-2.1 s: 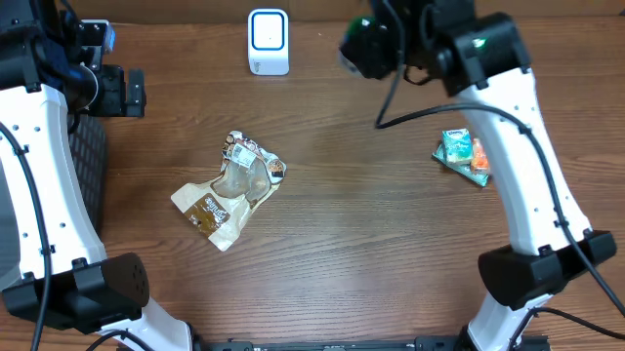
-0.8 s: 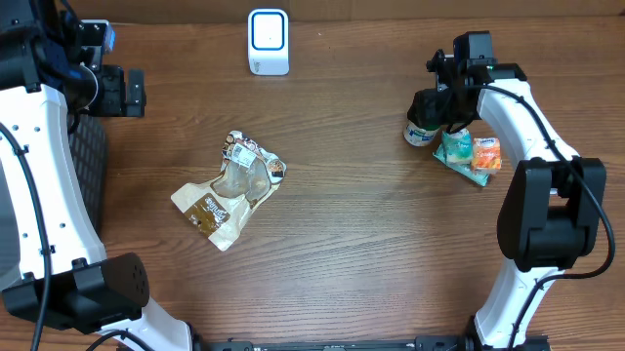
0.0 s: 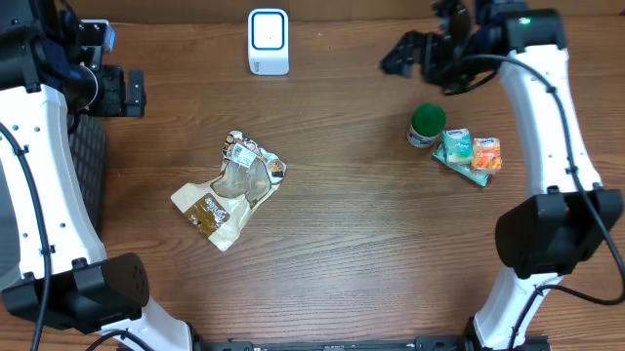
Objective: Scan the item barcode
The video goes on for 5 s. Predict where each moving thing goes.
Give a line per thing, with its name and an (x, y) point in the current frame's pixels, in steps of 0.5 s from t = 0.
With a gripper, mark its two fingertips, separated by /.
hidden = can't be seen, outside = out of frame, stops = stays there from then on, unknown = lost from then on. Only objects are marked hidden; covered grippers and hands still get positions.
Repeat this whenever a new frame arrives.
beige and brown snack pouch: (230, 190) (230, 190) (230, 190) (231, 190) (254, 184) (254, 185) (252, 186) (264, 195) (279, 198) (277, 198) (269, 199)
robot's left gripper: (88, 101)/(146, 101) (88, 101)/(146, 101) (88, 101)/(146, 100) (88, 101)/(146, 101) (88, 101)/(146, 100) (88, 101)/(146, 101) (88, 101)/(146, 101) (88, 101)/(146, 101) (88, 101)/(146, 101) (88, 100)/(146, 99) (102, 96)/(157, 89)
robot's right gripper: (382, 70)/(419, 79) (288, 141)/(312, 143) (274, 175)/(290, 176) (289, 178)/(289, 178) (310, 151)/(330, 149) (255, 173)/(266, 171) (229, 186)/(240, 185) (240, 203)/(251, 199) (284, 186)/(300, 181) (335, 202)/(349, 202) (311, 186)/(321, 186)

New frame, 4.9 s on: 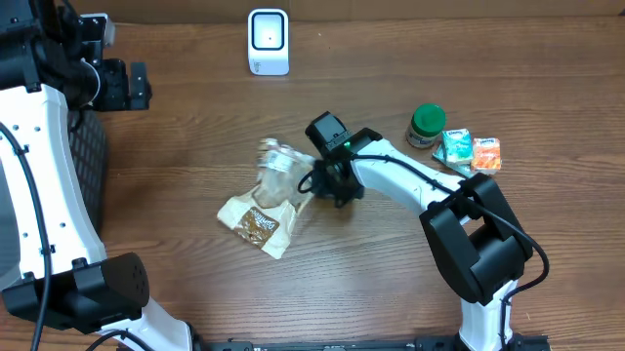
beige and brown snack pouch: (270, 199) (265, 198) (262, 197) (262, 197) (265, 196) (271, 195) (272, 194) (273, 192) (273, 187) (282, 175) (296, 157)
robot's left gripper: (95, 97)/(152, 92) (125, 97)/(170, 86) (233, 126)/(234, 126) (275, 158)/(275, 158) (271, 174)/(271, 174) (279, 174)/(280, 174) (280, 174)/(280, 174) (279, 174)/(279, 174) (253, 146)/(253, 146) (239, 117)/(239, 117) (152, 86)/(154, 85)
robot's right gripper: (323, 194)/(334, 195) (304, 180)/(314, 181) (368, 145)/(380, 150) (367, 152)/(379, 156) (352, 162)/(367, 166) (317, 187)/(335, 193) (286, 199)/(305, 206) (280, 206)/(286, 208) (283, 206)/(283, 206) (299, 206)/(299, 206) (306, 157)/(307, 157)

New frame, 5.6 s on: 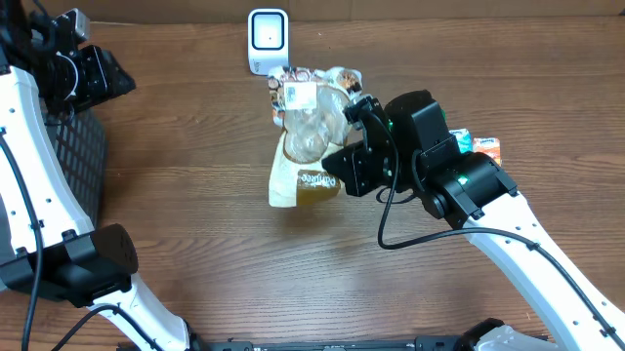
beige and brown snack pouch: (312, 136) (320, 101) (314, 21) (321, 14) (308, 15) (297, 15) (295, 12) (294, 9) (330, 15) (348, 78) (372, 153)
robot's right gripper: (328, 165)/(329, 165) (337, 128)/(338, 127) (334, 35)/(334, 34) (329, 17)/(329, 17) (322, 34)/(323, 34) (318, 33)/(318, 32) (317, 26)/(317, 26) (315, 23)/(315, 23) (331, 13)/(331, 13) (376, 114)/(377, 114) (389, 168)/(389, 168)

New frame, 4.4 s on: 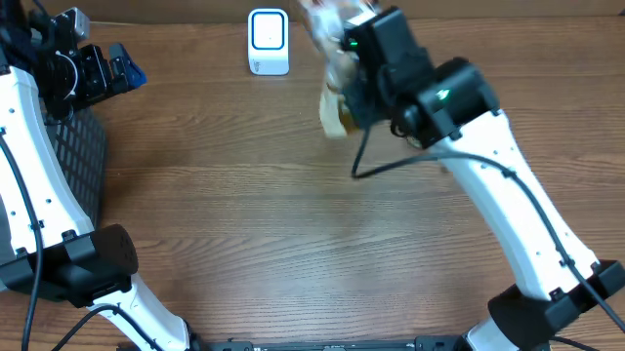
beige and brown snack pouch: (343, 60) (371, 148) (378, 171) stops
robot's right gripper: (367, 92)/(367, 92) (383, 162)/(383, 162) (394, 184)/(417, 181) (398, 143)/(445, 137) (424, 152)/(484, 146) (421, 122)/(482, 116) (439, 124)/(497, 117) (437, 187)/(488, 178) (428, 202)/(476, 194) stops

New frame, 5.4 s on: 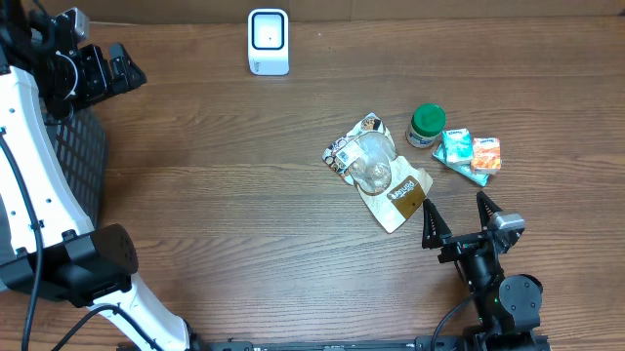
robot's left gripper: (100, 99)/(146, 78) (135, 86)/(189, 77) (189, 130)/(247, 142) (183, 146)/(242, 163) (193, 130)/(250, 156) (199, 183)/(252, 209) (186, 198)/(238, 214) (175, 199)/(228, 210) stops

